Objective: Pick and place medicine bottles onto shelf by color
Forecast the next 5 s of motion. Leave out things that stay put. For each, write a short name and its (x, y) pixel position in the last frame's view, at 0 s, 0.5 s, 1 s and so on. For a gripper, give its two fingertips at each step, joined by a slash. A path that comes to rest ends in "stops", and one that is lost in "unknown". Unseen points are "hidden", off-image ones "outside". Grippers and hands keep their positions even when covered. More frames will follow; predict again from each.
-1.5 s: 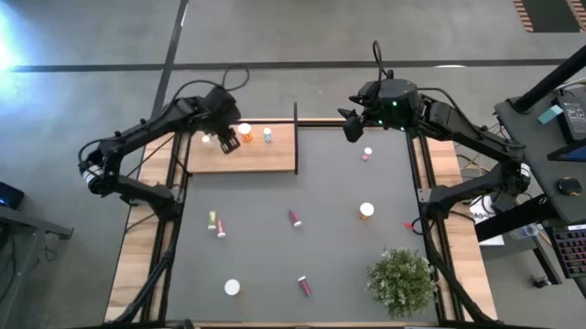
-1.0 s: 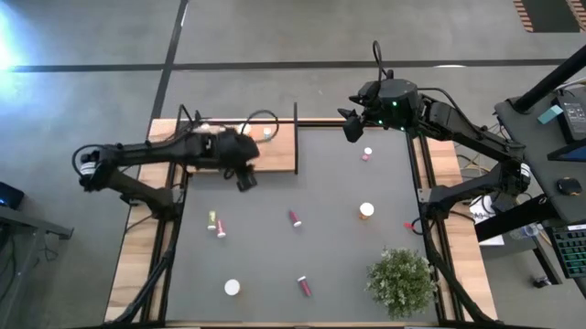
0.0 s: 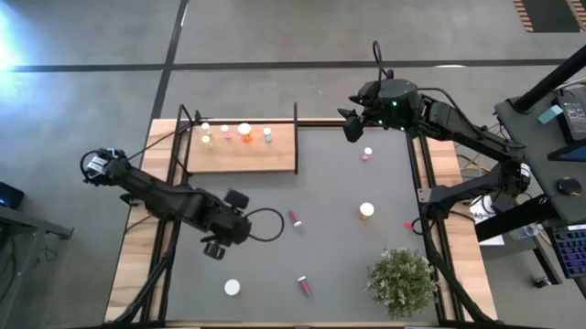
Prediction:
pink medicine bottle with white cap: hidden hidden hidden hidden hidden hidden (268, 209) (264, 187) (254, 169) (241, 165) (229, 162)
robot's left gripper: (242, 226)/(238, 235) (235, 235)/(228, 241) (223, 233)/(215, 236) (224, 232)/(216, 235) (228, 229)/(220, 233) (234, 232)/(230, 234) (262, 225)/(259, 230) (273, 176)/(276, 181) (252, 163)/(258, 165) (241, 154)/(246, 154) (229, 155)/(233, 155)

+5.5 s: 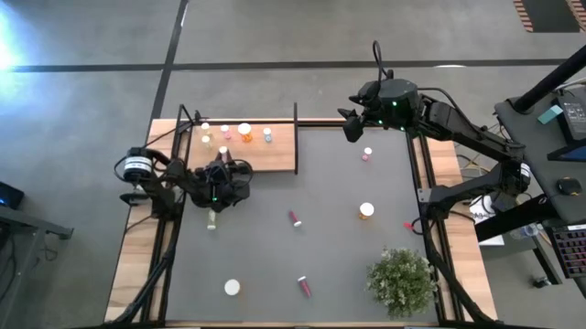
robot's left gripper: (223, 151)/(227, 150) (221, 148)/(226, 147) (226, 147)/(231, 147) (224, 149)/(230, 149) (223, 151)/(230, 151) (224, 150)/(232, 150) (221, 145)/(233, 146) (224, 133)/(236, 138) (223, 142)/(234, 148) stops

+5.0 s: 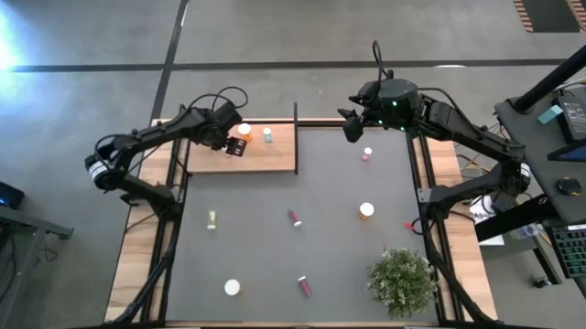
robot's left gripper: (220, 144)/(231, 148) (221, 147)/(231, 150) (223, 144)/(228, 146) (220, 141)/(226, 143) (219, 141)/(226, 143) (220, 142)/(226, 144) (220, 142)/(226, 144) (218, 130)/(228, 134) (237, 147)/(244, 155) (259, 179)/(267, 187) (268, 238)/(282, 244)

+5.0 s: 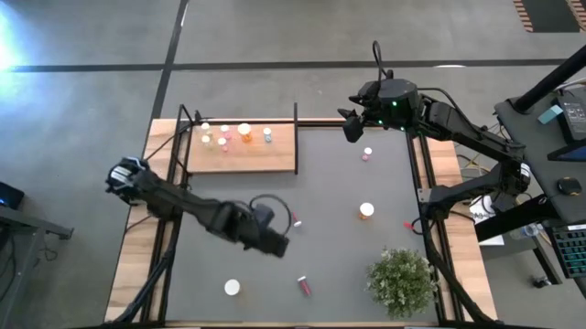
orange medicine bottle with white cap: (233, 288) hidden hidden hidden hidden hidden hidden (246, 166) (243, 155) (241, 147) (241, 146)
robot's left gripper: (268, 238)/(282, 244) (231, 279)/(249, 283) (222, 282)/(240, 285) (223, 283)/(242, 287) (226, 286)/(239, 289) (240, 268)/(252, 270) (246, 205)/(257, 211) (237, 155)/(245, 163) (239, 142)/(246, 150) stops

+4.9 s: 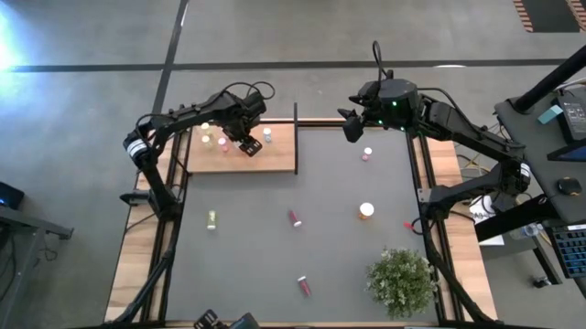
purple medicine bottle with white cap: (294, 218) (294, 218) (294, 218) (294, 218) (294, 218) (294, 218) (294, 218) hidden hidden (296, 219) (303, 208)
robot's left gripper: (238, 140)/(245, 147) (238, 139)/(247, 147) (237, 124)/(248, 132) (233, 136)/(242, 146) (234, 174)/(246, 179) (273, 191)/(281, 202) (302, 197)/(296, 212) (301, 214)/(290, 223) (299, 208)/(289, 216) (295, 212)/(291, 216) (300, 207)/(298, 211)

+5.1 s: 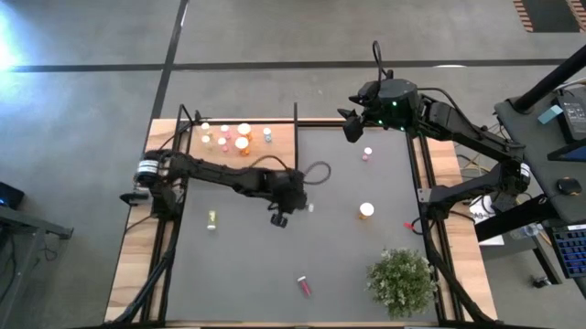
purple medicine bottle with white cap: (304, 206) (286, 170) (268, 163) (260, 157) (265, 158) (266, 157) hidden hidden hidden hidden hidden
robot's left gripper: (301, 202)/(300, 206) (287, 166)/(290, 170) (263, 157)/(267, 160) (256, 156)/(261, 159) (258, 153)/(264, 157) (264, 151)/(269, 156) (264, 152)/(269, 157) (266, 153)/(272, 160) stops

